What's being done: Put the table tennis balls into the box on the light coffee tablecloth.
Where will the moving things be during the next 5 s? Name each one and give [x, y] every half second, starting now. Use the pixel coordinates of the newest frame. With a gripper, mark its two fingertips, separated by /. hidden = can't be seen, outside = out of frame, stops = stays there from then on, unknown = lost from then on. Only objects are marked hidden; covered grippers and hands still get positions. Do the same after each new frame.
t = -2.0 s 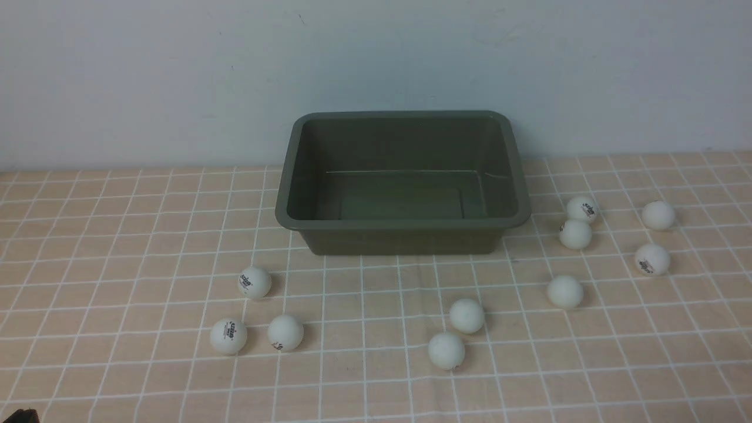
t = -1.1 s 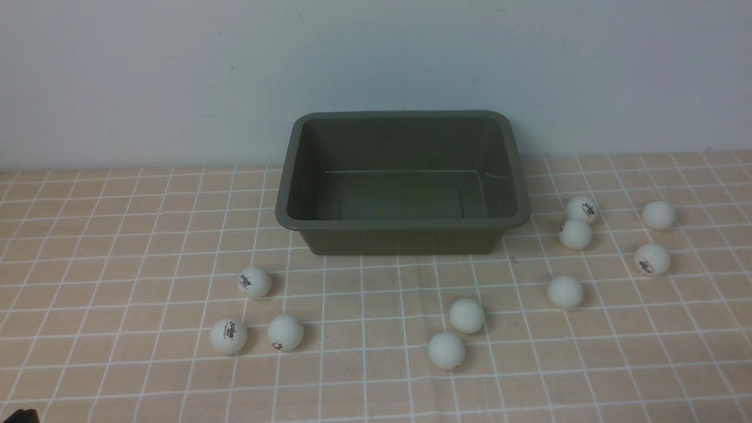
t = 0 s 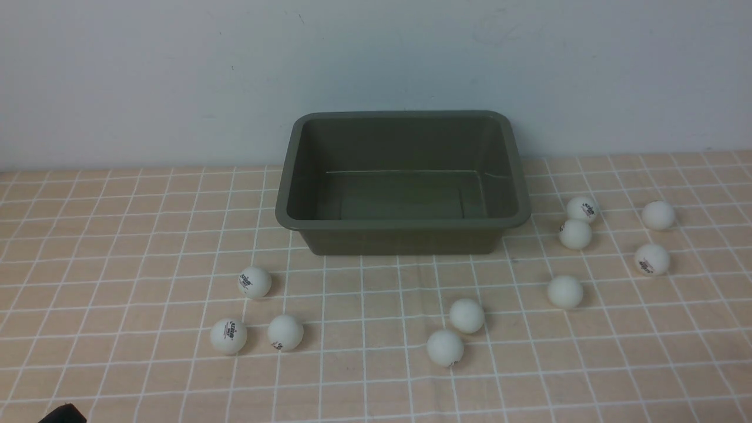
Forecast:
robot's left gripper: [69, 422]/[69, 422] outside [86, 416]/[86, 416] [8, 345]/[8, 345] [33, 278]/[33, 278] [124, 379]/[124, 379] [14, 403]/[15, 403] [26, 400]/[66, 401] [57, 409]/[108, 407] stops
robot's right gripper: outside outside outside outside outside outside outside outside [738, 282]/outside [661, 193]/[717, 190] [647, 193]/[698, 187]

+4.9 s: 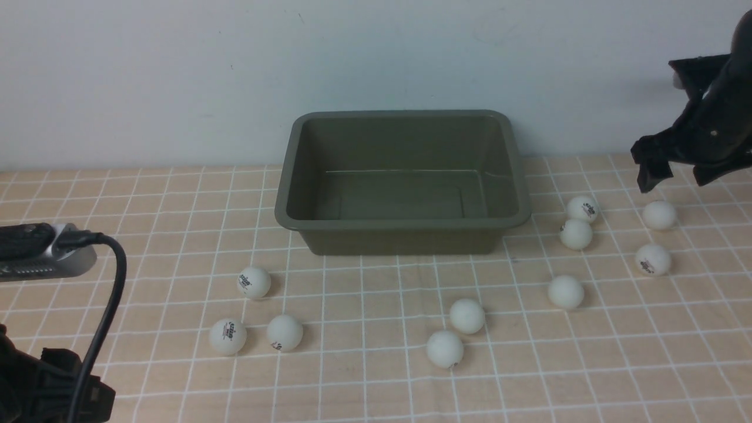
white table tennis ball: [659, 215] [659, 215] [660, 216] [660, 216] [555, 160] [468, 145] [448, 200] [413, 215] [377, 207] [354, 200] [357, 202]
robot's right gripper: [644, 188]/[695, 182] [644, 205]/[693, 201] [636, 213]/[679, 211] [640, 221]/[670, 220] [578, 147]/[604, 156] [439, 153]/[464, 148] [430, 190]/[456, 182] [429, 194]/[460, 183] [554, 131]/[594, 122] [568, 191]/[608, 191] [560, 203]/[598, 203]

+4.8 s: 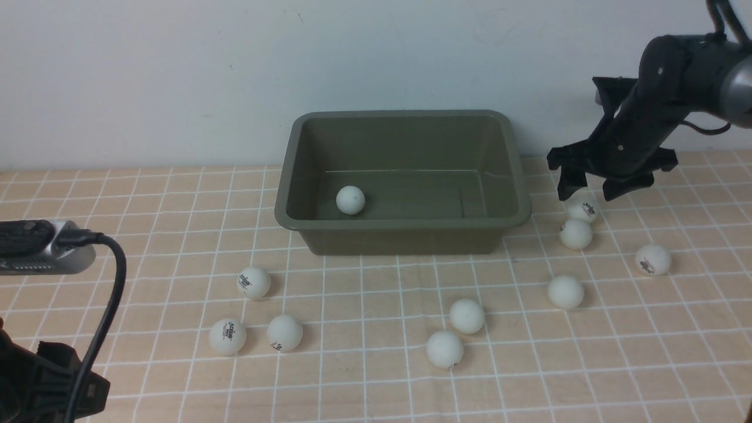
white table tennis ball: [350, 200] [371, 207] [392, 212] [413, 216] hidden hidden hidden [424, 169] [441, 170] [443, 170] [428, 172]
white table tennis ball: [583, 210] [583, 210] [535, 196] [464, 174] [428, 193] [409, 203] [390, 199] [376, 195] [373, 197] [375, 207] [376, 218]
robot's right gripper: [561, 197]/[600, 197] [559, 210]/[595, 210] [564, 186]/[593, 186] [466, 141]/[492, 142] [403, 208]/[427, 203] [400, 207]/[430, 200] [510, 54]/[548, 50] [577, 190]/[616, 188] [569, 215]/[606, 212] [559, 234]/[594, 231] [556, 235]/[583, 234]

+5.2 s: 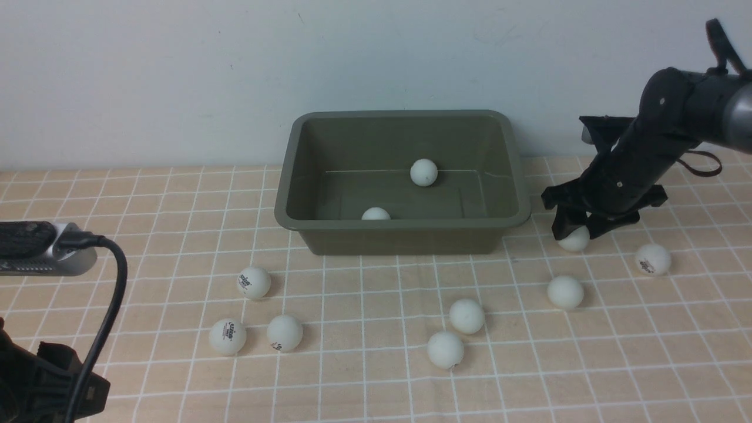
white table tennis ball: [573, 236] [556, 106] [507, 149] [457, 192] [417, 213] [401, 205] stops
white table tennis ball: [652, 260] [652, 260] [652, 260] [652, 260] [652, 260] [652, 260] [652, 260] [652, 260] [646, 244] [597, 178] [494, 182]
robot's right gripper: [557, 236]/[584, 235] [539, 107]/[566, 109] [437, 169]/[461, 167] [426, 195]/[454, 192] [442, 117]/[474, 115] [655, 113]/[702, 109] [646, 233]/[689, 229] [635, 257]/[675, 252] [634, 266]/[665, 262] [566, 150]/[594, 152] [433, 173]/[458, 167]

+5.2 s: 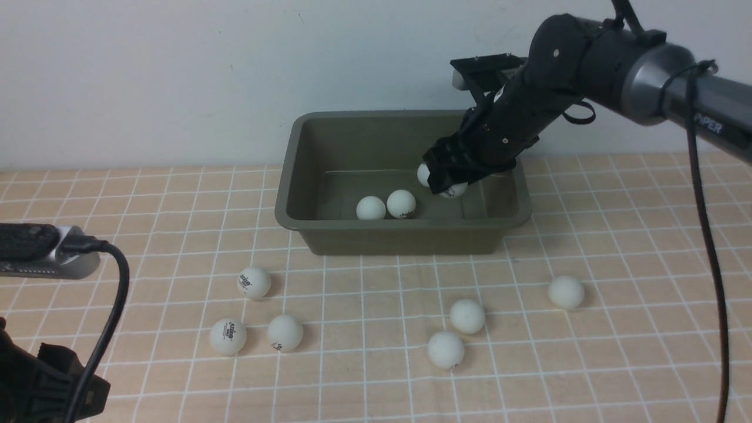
white table tennis ball: [452, 183] [430, 221] [424, 228] stops
white table tennis ball: [565, 291] [565, 291] [565, 291] [565, 291] [565, 291] hidden hidden hidden hidden [479, 210] [476, 196]
robot's right gripper: [432, 187]/[457, 180] [428, 153]/[463, 142] [536, 82]/[583, 65] [586, 259]/[630, 240] [556, 291]/[595, 272] [545, 293]/[581, 274] [552, 304]/[579, 290] [518, 176]/[547, 167] [465, 176]/[491, 169] [449, 173]/[483, 164] [449, 109]/[485, 103]

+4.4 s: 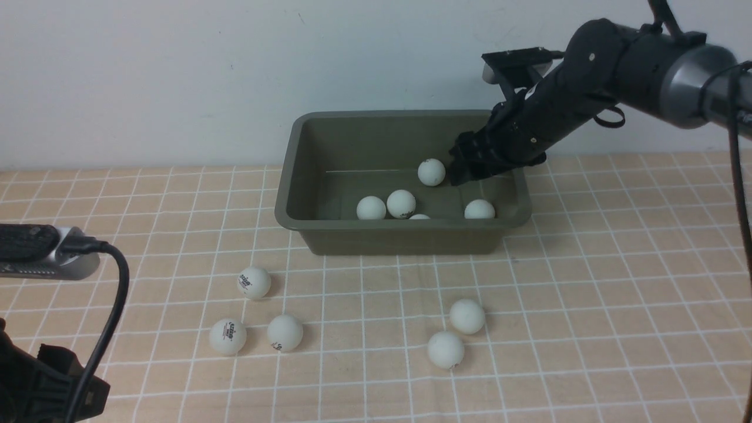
white table tennis ball: [479, 213] [476, 199] [473, 185] [473, 191] [473, 200] [469, 196] stops
robot's left gripper: [50, 395]/[100, 399] [50, 397]/[100, 401] [47, 414]/[97, 419] [47, 415]/[97, 419] [47, 415]/[97, 420] [53, 414]/[103, 418] [53, 414]/[103, 418] [53, 414]/[103, 418] [53, 414]/[103, 418] [53, 416]/[103, 420] [52, 422]/outside
robot's right gripper: [451, 178]/[485, 170] [446, 115]/[482, 108] [453, 144]/[487, 138] [516, 314]/[552, 305] [471, 260]/[503, 259] [468, 271]/[499, 271] [456, 313]/[486, 307] [457, 289]/[487, 285] [452, 302]/[491, 296] [454, 315]/[493, 307] [453, 311]/[483, 306]

